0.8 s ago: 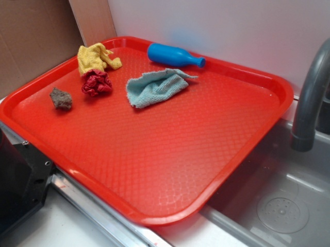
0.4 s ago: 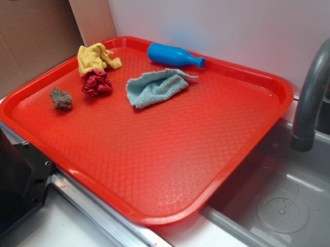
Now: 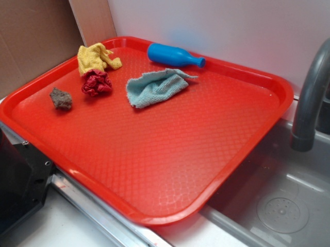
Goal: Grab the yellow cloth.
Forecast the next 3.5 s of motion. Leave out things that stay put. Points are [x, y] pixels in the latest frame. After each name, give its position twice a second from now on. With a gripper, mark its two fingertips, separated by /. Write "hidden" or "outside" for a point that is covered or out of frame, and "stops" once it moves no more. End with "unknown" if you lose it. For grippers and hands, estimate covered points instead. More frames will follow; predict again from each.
yellow cloth: [96, 59] [96, 59] [96, 59] [96, 59] [97, 59] [96, 55] [88, 30] [79, 6]
robot's right gripper: outside [16, 14]/[57, 1] [53, 38]/[89, 25] [71, 61]/[103, 52] [83, 69]/[111, 63] [91, 70]/[104, 67] [91, 50]/[104, 49] [81, 11]/[94, 9]

